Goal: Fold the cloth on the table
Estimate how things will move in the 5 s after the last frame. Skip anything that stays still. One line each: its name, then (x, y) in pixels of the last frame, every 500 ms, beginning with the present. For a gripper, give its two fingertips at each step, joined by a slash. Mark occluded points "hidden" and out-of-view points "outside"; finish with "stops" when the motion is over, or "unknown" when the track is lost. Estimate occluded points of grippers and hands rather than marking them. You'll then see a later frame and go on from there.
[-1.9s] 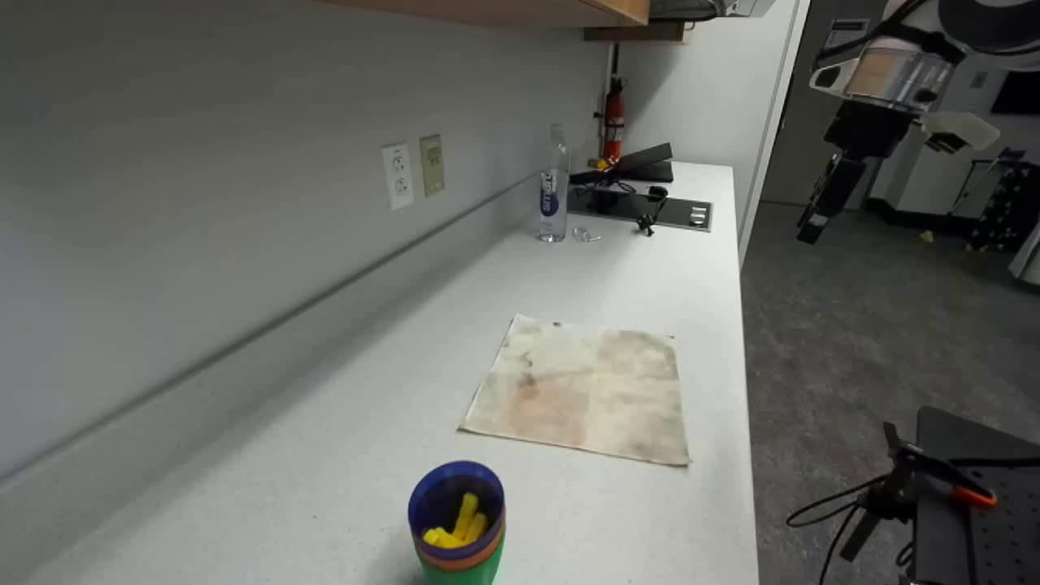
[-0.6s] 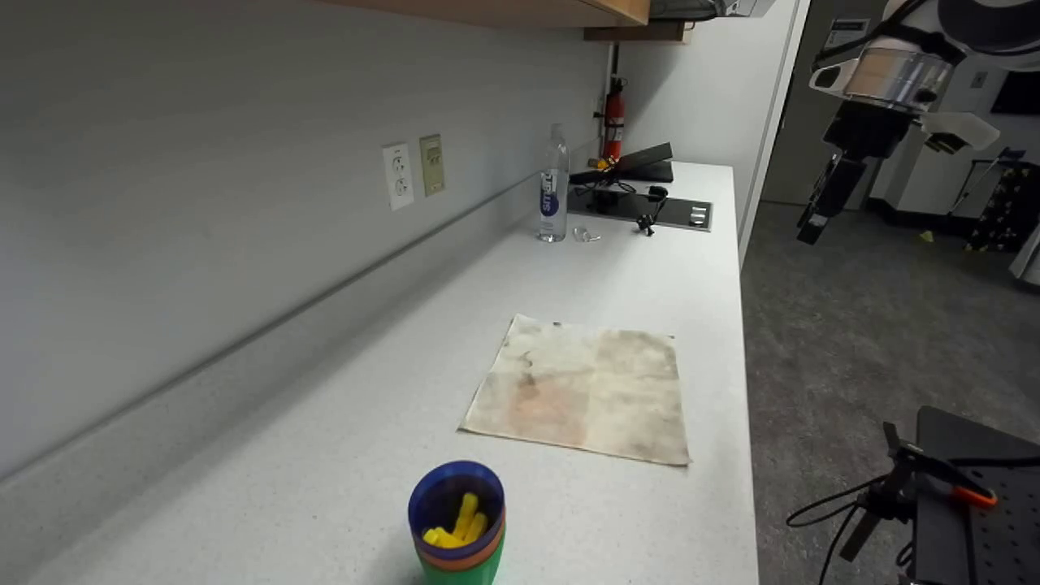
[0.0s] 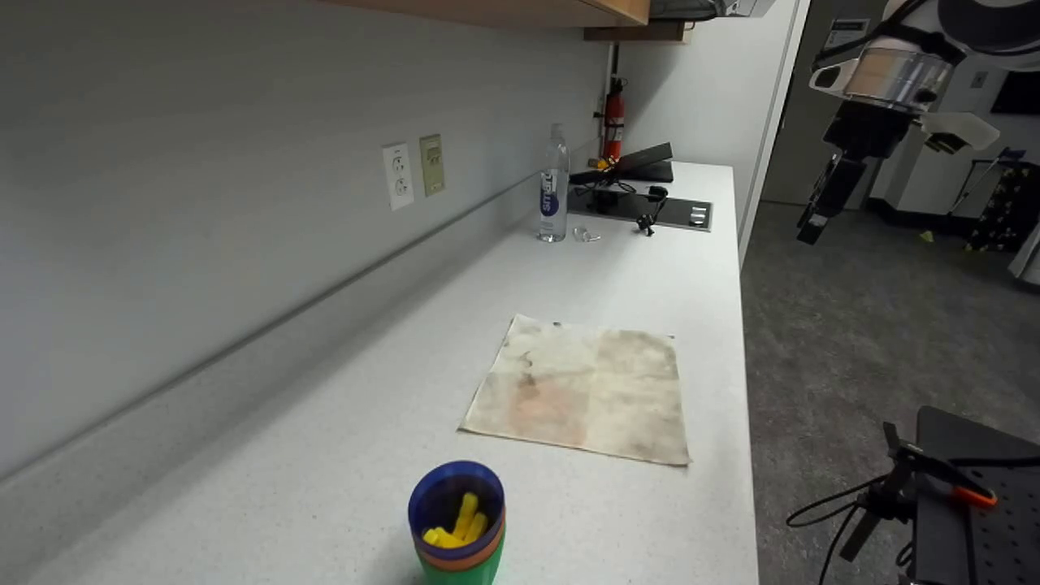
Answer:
gripper: (805, 228)/(806, 241) (801, 236)/(802, 250) (786, 256)/(789, 274) (777, 264)/(780, 283) (773, 279)/(768, 295) (742, 299)/(723, 310) (742, 302)/(722, 313) (723, 313)/(697, 318) (708, 328)/(679, 331) (690, 333)/(659, 334) (685, 344)/(654, 347)

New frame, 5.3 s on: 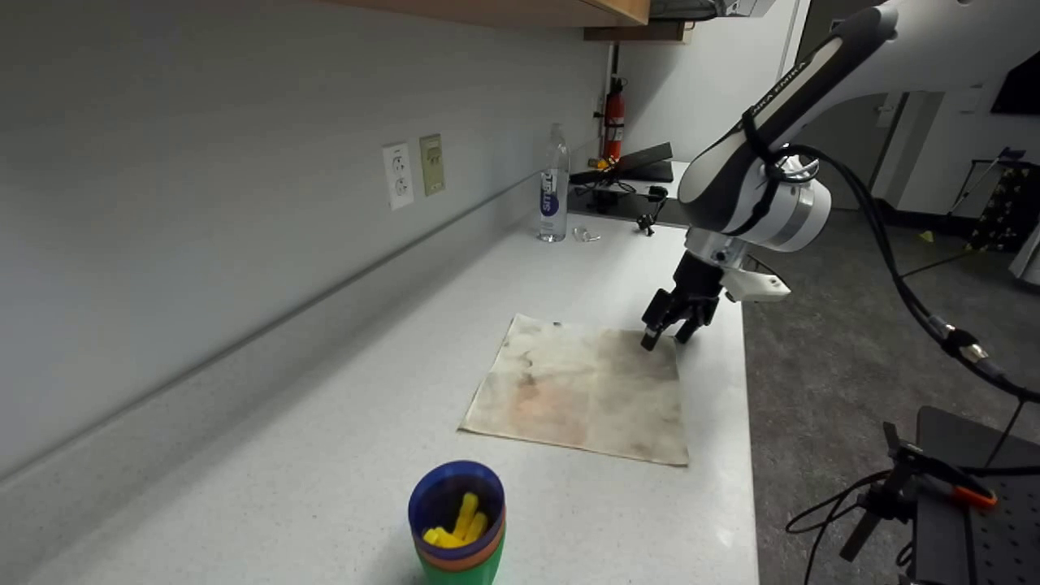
stained beige cloth: (582, 390) (582, 390) (590, 383) (600, 376) (605, 371) (596, 376) (588, 382) (584, 385) stops
gripper: (680, 345)/(650, 349) (659, 349)/(635, 353) (643, 351)/(636, 354) (649, 343)/(648, 345) (637, 328)/(636, 329) (608, 343)/(607, 345) (578, 369)/(577, 371) (560, 385)/(559, 388) (543, 390)/(542, 393) (533, 376)/(531, 384) (537, 366)/(532, 400)

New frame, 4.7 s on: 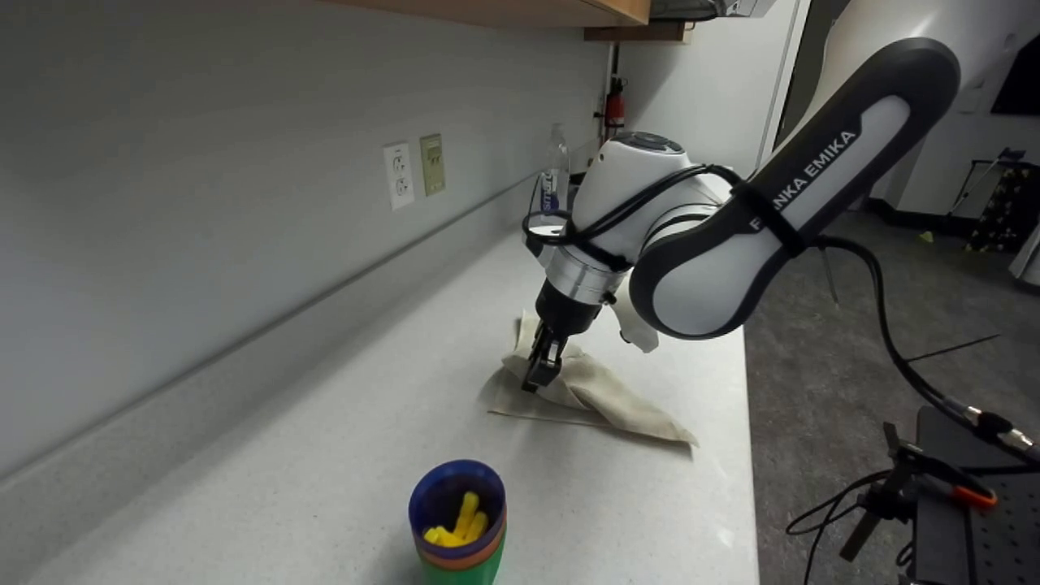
stained beige cloth: (577, 387) (577, 387) (577, 387) (577, 387) (577, 387) (577, 387) (577, 387) (577, 387) (577, 386) (599, 389) (645, 404)
gripper: (531, 371)/(529, 388) (546, 365)/(541, 406) (581, 357)/(578, 402) (642, 354)/(639, 400) (707, 380)/(702, 422) (711, 399)/(704, 441) (696, 412)/(691, 457) (676, 416)/(672, 457) (658, 416)/(657, 431) (693, 419)/(693, 421) (761, 425)/(762, 427)

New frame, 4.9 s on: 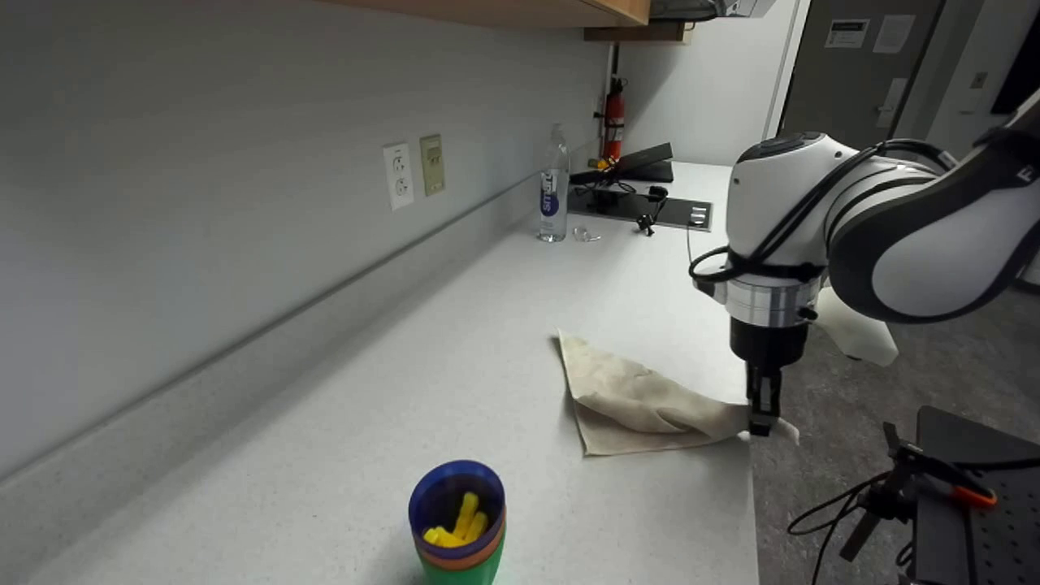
stained beige cloth: (647, 405) (631, 397) (616, 390) (604, 383) stops
gripper: (759, 428)/(759, 430) (736, 387)/(736, 389) (661, 337)/(661, 339) (622, 328)/(621, 329) (609, 324)/(608, 329) (606, 310)/(602, 339) (602, 302)/(595, 344) (611, 327)/(601, 367) stops

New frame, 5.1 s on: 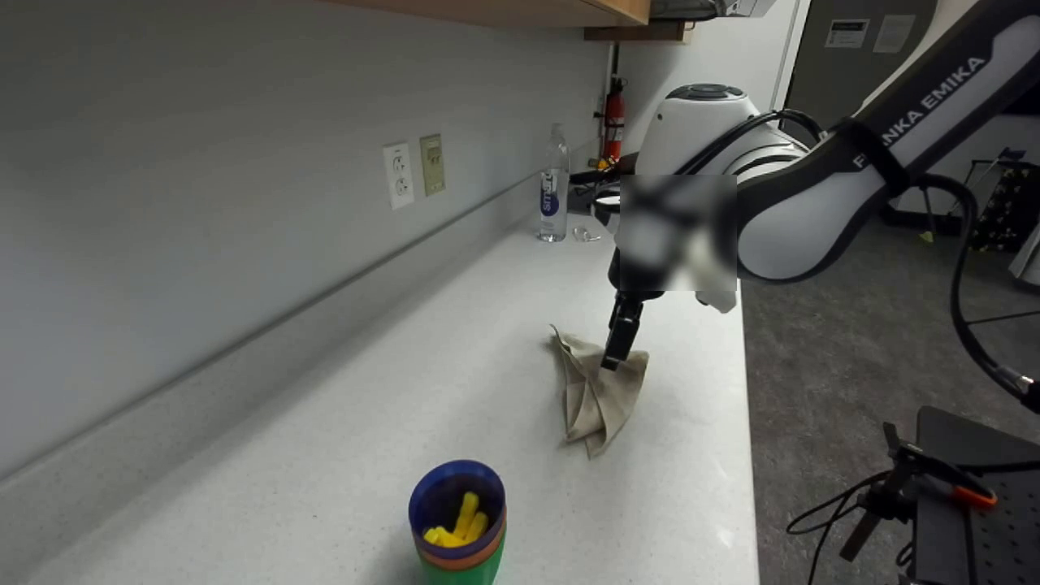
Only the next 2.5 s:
gripper: (616, 326)/(609, 366) (625, 303)/(622, 344) stops

